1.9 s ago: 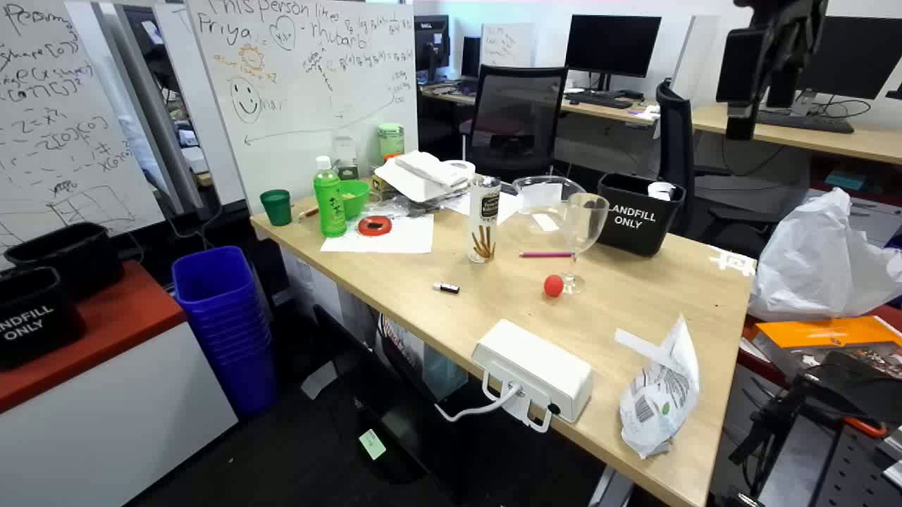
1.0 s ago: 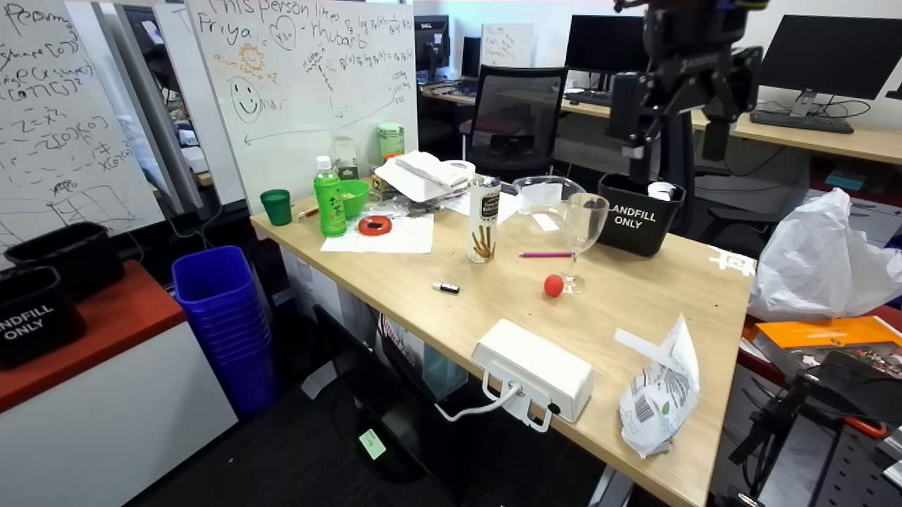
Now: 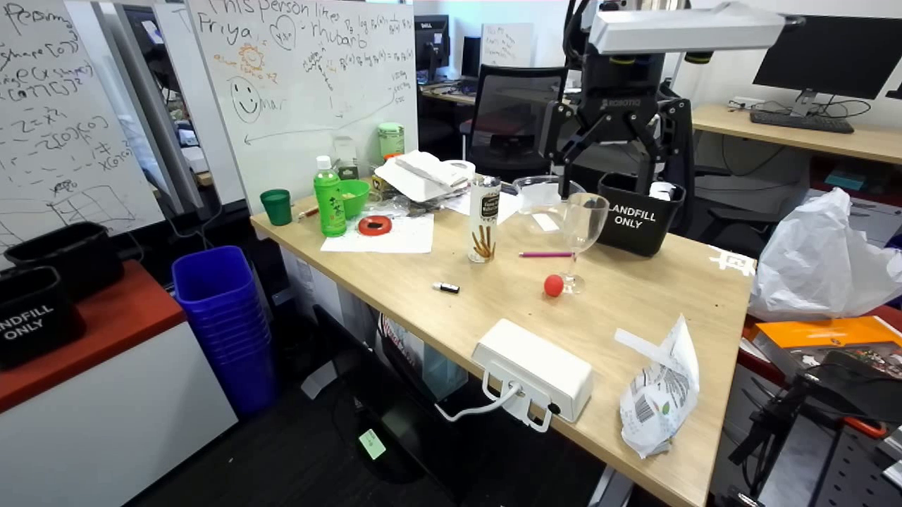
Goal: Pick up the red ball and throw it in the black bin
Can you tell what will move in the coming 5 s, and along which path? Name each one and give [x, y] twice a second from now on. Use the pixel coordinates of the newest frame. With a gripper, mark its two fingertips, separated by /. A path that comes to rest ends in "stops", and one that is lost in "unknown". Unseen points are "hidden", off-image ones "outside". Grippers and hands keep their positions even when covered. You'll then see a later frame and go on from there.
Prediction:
gripper: [636, 192]/[565, 194] [580, 222]/[524, 211] [588, 233]/[539, 221] [587, 233]/[538, 221] [582, 258]/[537, 246] [574, 270]/[534, 258] [567, 285]/[529, 271] [565, 288]/[529, 274] [565, 288]/[530, 275] [565, 291]/[532, 278] [558, 290]/[541, 283]

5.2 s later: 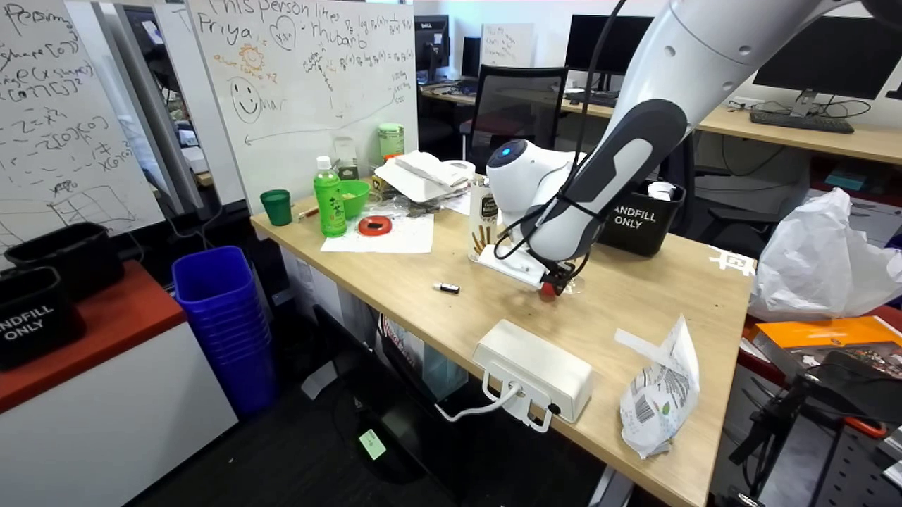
red ball: [547, 292] [538, 273] [537, 231] hidden hidden hidden hidden hidden hidden hidden hidden
gripper: [558, 290]/[541, 284] [544, 280]/[527, 272] [544, 229]/[527, 218] [556, 179]/[543, 164] [586, 130]/[576, 114] [614, 179]/[606, 164] [618, 191]/[611, 176] [621, 187]/[614, 172] [633, 170]/[630, 155] [640, 178]/[638, 162] [639, 183]/[639, 152]

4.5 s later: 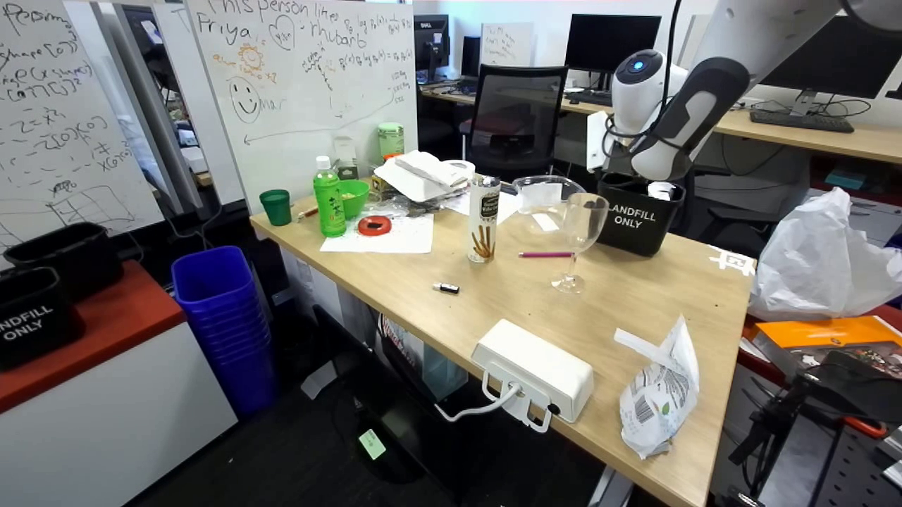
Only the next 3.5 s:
gripper: [639, 179]/[638, 162] [639, 183]/[639, 152] [644, 185]/[643, 155] [653, 182]/[649, 152] [657, 193]/[647, 163] [668, 212]/[647, 185] [679, 233]/[645, 211] [679, 232]/[645, 211]

